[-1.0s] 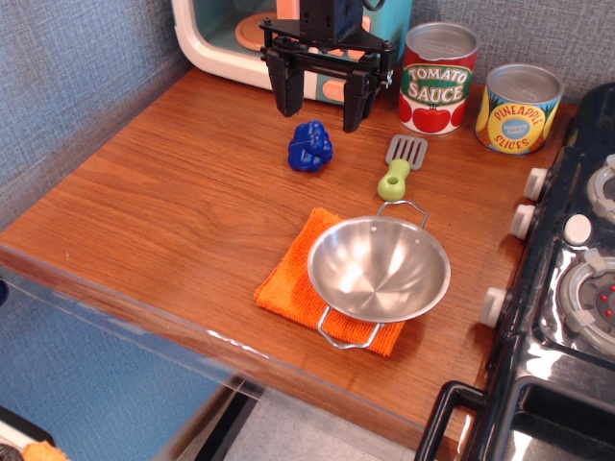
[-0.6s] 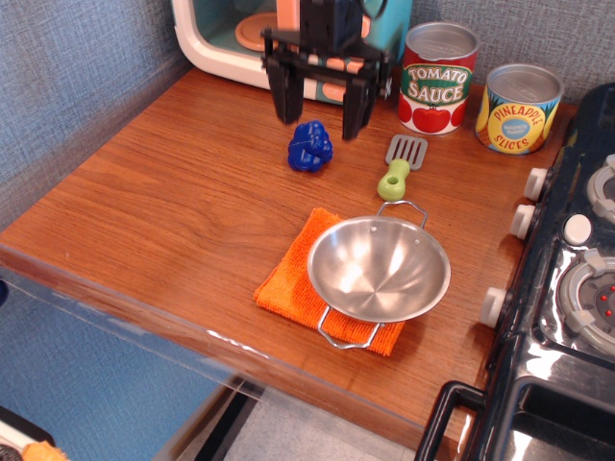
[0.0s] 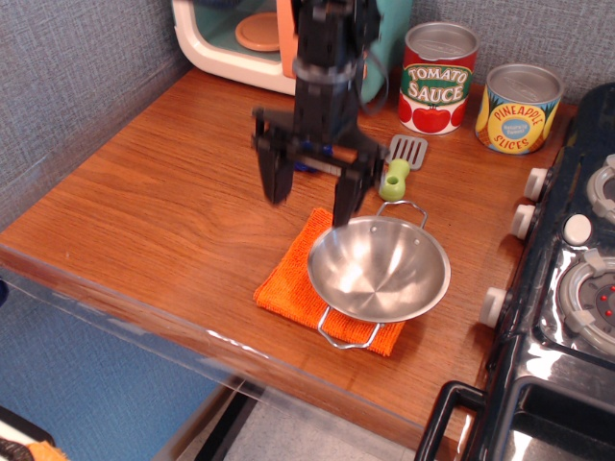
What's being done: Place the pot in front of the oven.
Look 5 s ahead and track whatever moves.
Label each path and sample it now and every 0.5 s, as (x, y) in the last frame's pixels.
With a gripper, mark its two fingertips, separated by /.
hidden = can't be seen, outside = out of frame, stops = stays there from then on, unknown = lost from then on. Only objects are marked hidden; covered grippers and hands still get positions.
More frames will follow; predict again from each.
silver two-handled pot: (379, 271) (382, 271) (397, 274) (410, 267) (426, 228) (340, 104) (239, 70) (216, 94) (226, 106) (216, 112) (209, 114)
black robot gripper: (276, 203)/(340, 226) (301, 251)/(361, 272) (332, 267)/(372, 285) (351, 256)/(371, 264) (361, 206)/(380, 212) (286, 98)/(302, 100) (190, 67)/(207, 66) (168, 94)/(188, 89) (180, 106)/(198, 99) (153, 116)/(196, 113) (136, 116)/(199, 115)

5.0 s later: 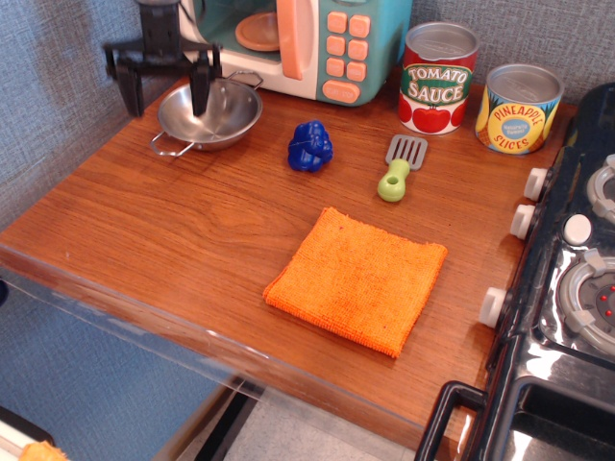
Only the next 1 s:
black robot gripper: (136, 116)/(199, 115) (175, 98)/(236, 108) (208, 92)/(267, 109)

